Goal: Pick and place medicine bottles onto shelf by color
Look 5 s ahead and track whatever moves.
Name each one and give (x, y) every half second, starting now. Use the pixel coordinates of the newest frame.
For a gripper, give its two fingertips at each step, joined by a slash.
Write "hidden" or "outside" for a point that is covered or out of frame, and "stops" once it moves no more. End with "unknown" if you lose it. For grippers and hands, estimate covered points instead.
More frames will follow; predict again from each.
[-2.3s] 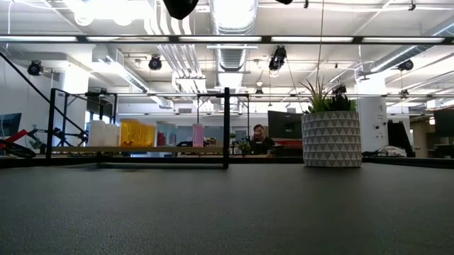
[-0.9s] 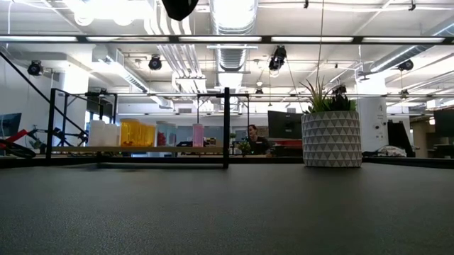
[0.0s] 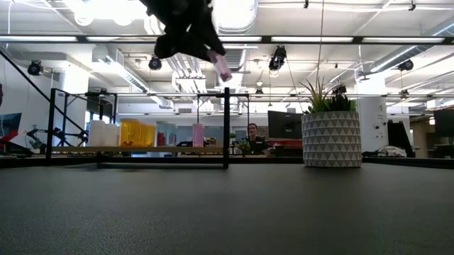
translucent pink medicine bottle: (220, 65) (198, 89) (189, 106) (189, 114) (189, 120) (188, 121) (188, 122) (189, 124) (191, 131) (193, 134) (193, 134)
left gripper: (214, 62)/(225, 55) (192, 84)/(204, 82) (184, 100)/(196, 99) (185, 108)/(196, 108) (184, 114)/(196, 115) (183, 115)/(194, 115) (183, 116)/(195, 116) (184, 117)/(196, 118) (187, 124)/(198, 125) (188, 126)/(199, 127) (188, 128)/(199, 129)
right gripper: outside outside (340, 21)/(343, 0) (341, 41)/(343, 20) (342, 73)/(343, 55) (343, 79)/(343, 59) stops

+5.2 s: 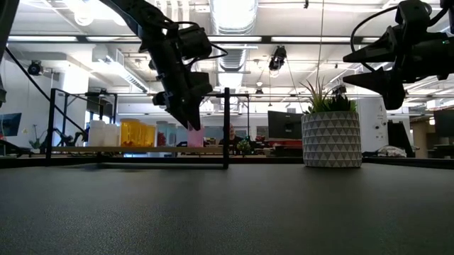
left gripper: (187, 129)/(199, 130) (188, 117)/(199, 115) (161, 65)/(169, 61) (133, 25)/(137, 14) (145, 45)/(148, 33) (134, 57)/(137, 47) (124, 50)/(125, 38) (125, 55)/(127, 43) (127, 58)/(129, 47) (129, 61)/(131, 50) (129, 62)/(131, 52)

